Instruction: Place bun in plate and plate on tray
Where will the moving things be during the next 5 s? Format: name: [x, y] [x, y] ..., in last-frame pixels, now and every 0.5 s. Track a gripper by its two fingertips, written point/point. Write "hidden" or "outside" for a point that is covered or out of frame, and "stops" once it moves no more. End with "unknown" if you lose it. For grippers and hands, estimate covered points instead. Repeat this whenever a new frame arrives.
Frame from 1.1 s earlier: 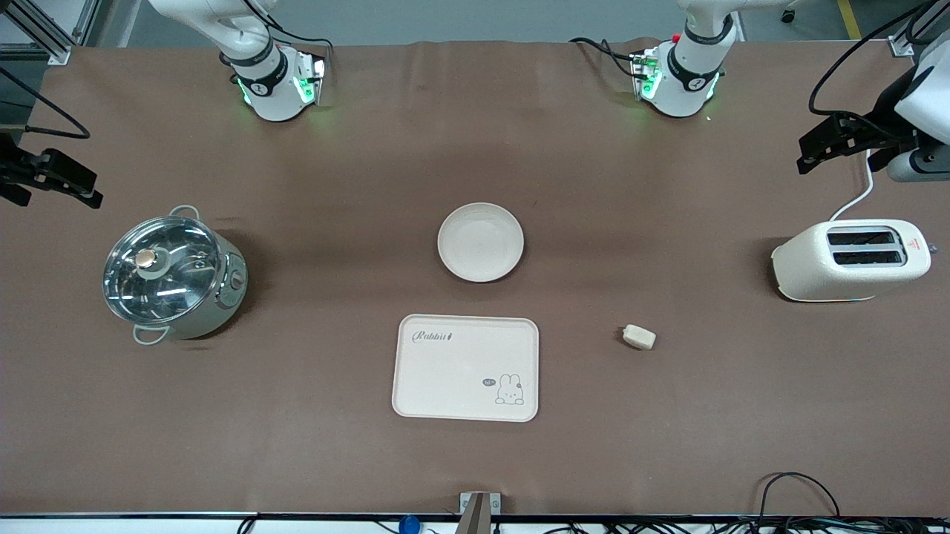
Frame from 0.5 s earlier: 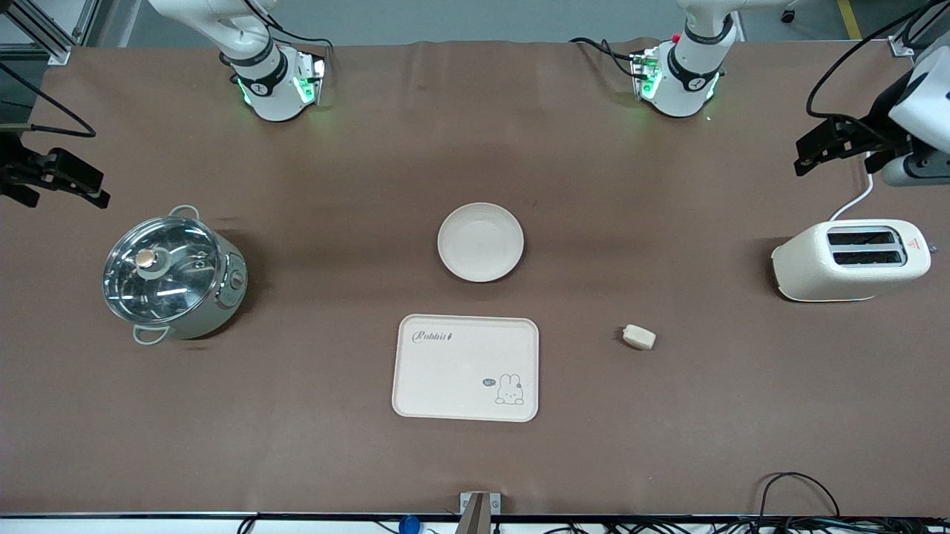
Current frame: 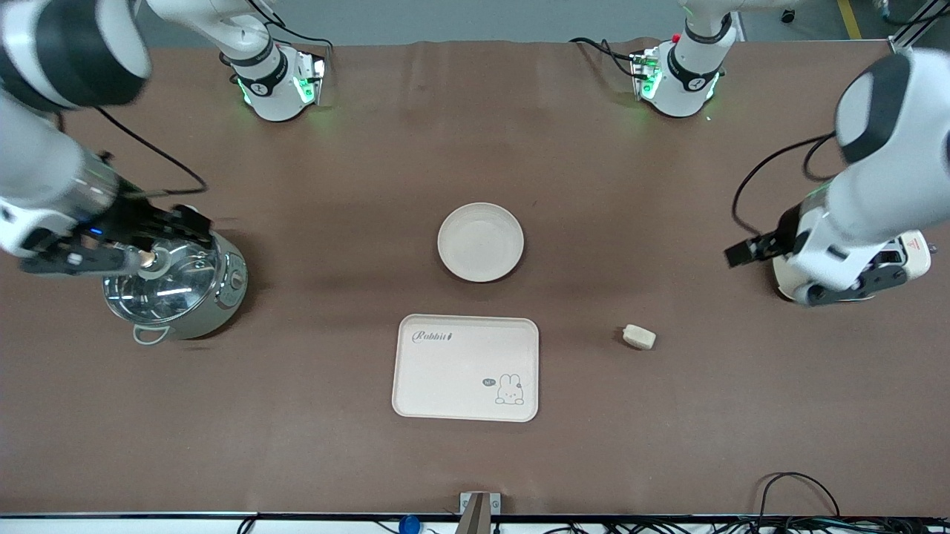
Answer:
small white bun: [638, 337] [638, 337] [638, 337] [638, 337] hidden hidden hidden hidden hidden [487, 292] [489, 321]
round cream plate: [481, 242] [481, 242] [481, 242] [481, 242] [481, 242] [481, 242] [481, 242] [479, 244] [478, 250] [484, 273] [480, 325]
robot's left gripper: [730, 264]/[781, 249] [652, 332]/[684, 303] [629, 352]/[651, 320] [633, 352]/[649, 326] [620, 342]/[627, 329] [542, 312]/[548, 298] [502, 286]/[508, 270] [484, 262]/[494, 238] [492, 272]/[507, 236] [608, 312]/[636, 274] [721, 294]/[769, 272]
robot's right gripper: [158, 248]/[213, 245] [269, 260]/[312, 260] [358, 246]/[395, 248] [397, 241]/[431, 245] [403, 239]/[437, 244] [410, 238]/[444, 242] [414, 241]/[446, 245] [425, 246]/[445, 248] [437, 248]/[439, 248] [446, 256]/[448, 256] [430, 324]/[431, 325]

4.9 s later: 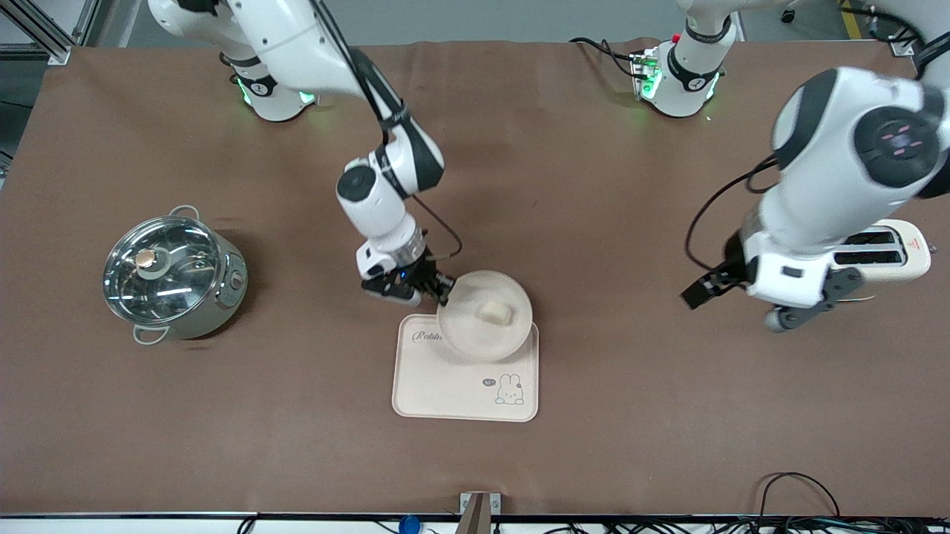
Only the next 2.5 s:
small white bun: [494, 311] [474, 351] stops
round cream plate: [485, 316] [463, 354] stops
robot's left gripper: [690, 304]/[733, 276] [793, 239]/[857, 227] [808, 188]/[874, 180] [806, 169]/[870, 163] [800, 169]/[863, 164] [797, 172]/[860, 167]
robot's right gripper: [443, 303]/[444, 303] [412, 349]/[414, 350] [419, 343]/[425, 346] [407, 343]/[437, 354] [302, 317]/[343, 331] [149, 266]/[200, 272]

